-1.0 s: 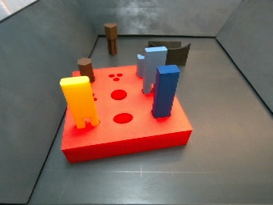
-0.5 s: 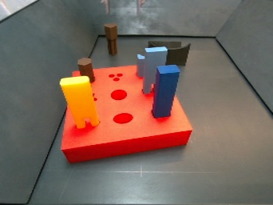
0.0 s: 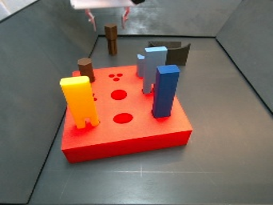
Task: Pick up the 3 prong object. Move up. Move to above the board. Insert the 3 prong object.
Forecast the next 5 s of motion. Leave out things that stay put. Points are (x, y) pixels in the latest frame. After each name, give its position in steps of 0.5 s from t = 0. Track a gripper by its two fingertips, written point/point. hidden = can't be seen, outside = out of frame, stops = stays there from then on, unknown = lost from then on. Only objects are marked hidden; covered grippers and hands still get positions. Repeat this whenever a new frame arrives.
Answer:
brown three-prong peg: (111, 39) (110, 39) (110, 37) (109, 31) (109, 21) (109, 8) hidden hidden hidden (115, 0) (120, 0)
gripper: (123, 29)/(98, 31) (116, 33)/(106, 34) (116, 32)/(105, 33) (116, 27)/(105, 28) (115, 13)/(103, 14) outside outside outside outside outside outside

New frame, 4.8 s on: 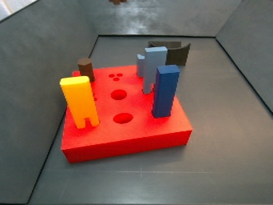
brown three-prong peg: (117, 0) (125, 1) (114, 11) (116, 30) (118, 48) (115, 56) (114, 56) (116, 57) (115, 56) (115, 57) (114, 61)
gripper: outside outside outside (129, 22)/(110, 22) (129, 39)/(112, 39) (126, 48)/(110, 48) (123, 50)/(106, 50) (126, 49)/(110, 49) (125, 48)/(109, 49) (123, 47)/(106, 48) (124, 53)/(108, 54)

